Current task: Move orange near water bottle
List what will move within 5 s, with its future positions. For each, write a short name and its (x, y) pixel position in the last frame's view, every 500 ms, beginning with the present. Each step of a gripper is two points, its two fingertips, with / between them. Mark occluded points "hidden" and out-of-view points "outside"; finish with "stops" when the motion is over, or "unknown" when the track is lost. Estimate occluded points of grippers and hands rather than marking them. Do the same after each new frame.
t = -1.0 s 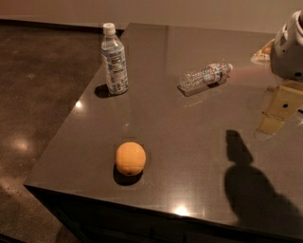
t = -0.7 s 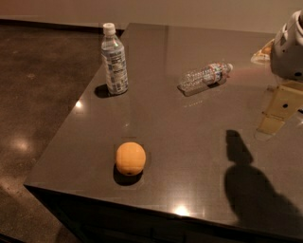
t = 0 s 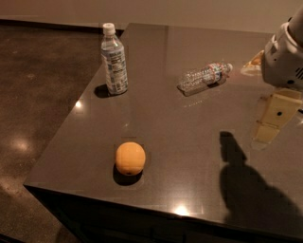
orange: (131, 159) (131, 159) (131, 159) (131, 159) (131, 159) (131, 159) (130, 159) (132, 154) (138, 140) (152, 111) (165, 89)
robot gripper: (257, 147)/(241, 71) (244, 171)/(228, 93) (220, 193)/(207, 110) (191, 208)/(181, 122) (162, 210)/(157, 126) (142, 205)/(140, 131) (133, 189)/(133, 139) (129, 173)/(131, 140) (134, 156)/(138, 126) (147, 126)/(152, 101) (160, 101)/(166, 81)

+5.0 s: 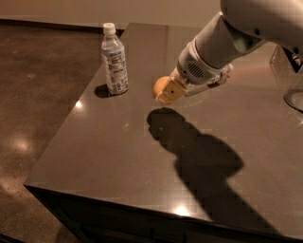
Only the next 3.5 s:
orange: (165, 89) (180, 87) (194, 86) (205, 86) (206, 88) (208, 90) (212, 91) (215, 92)
clear ribbed water bottle: (205, 76) (205, 74) (205, 71) stops
robot gripper: (160, 101)/(166, 81) (174, 98)/(180, 80) (188, 95)/(195, 79) (197, 94)/(204, 79) (199, 97)/(206, 81) (200, 98)/(207, 83) (197, 100)/(211, 80) (194, 102)/(214, 77)

